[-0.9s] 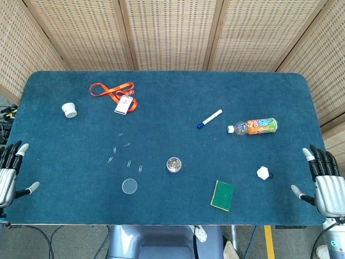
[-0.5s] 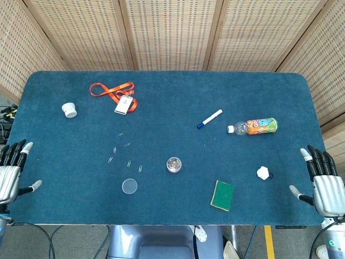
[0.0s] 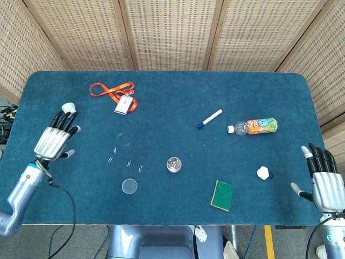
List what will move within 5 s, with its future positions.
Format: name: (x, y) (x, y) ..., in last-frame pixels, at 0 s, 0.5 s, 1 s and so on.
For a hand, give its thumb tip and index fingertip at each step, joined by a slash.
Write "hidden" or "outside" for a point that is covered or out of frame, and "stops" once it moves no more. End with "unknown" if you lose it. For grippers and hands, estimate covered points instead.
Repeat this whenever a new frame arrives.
left hand: (73, 152)/(79, 129) (93, 152)/(103, 139) (105, 153)/(116, 143) (111, 152)/(120, 144) (114, 152)/(122, 145) (115, 152)/(120, 146) (115, 152)/(119, 147) (115, 152)/(119, 147) (115, 151)/(120, 147) (121, 149)/(125, 145) (151, 153)/(156, 149)
right hand: (292, 184)/(303, 147) (294, 183)/(304, 146) (295, 183)/(305, 146) (295, 183)/(306, 147) (296, 183)/(307, 146) (296, 183)/(307, 147) (296, 183)/(307, 147) (296, 183)/(307, 147) (297, 183)/(308, 147) stops

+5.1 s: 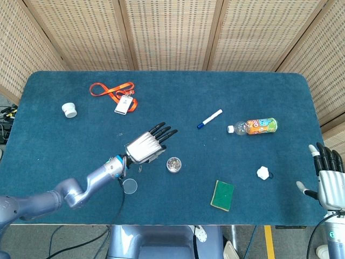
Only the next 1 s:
left hand: (158, 155)/(163, 151) (170, 161)/(175, 157) (171, 163)/(176, 159)

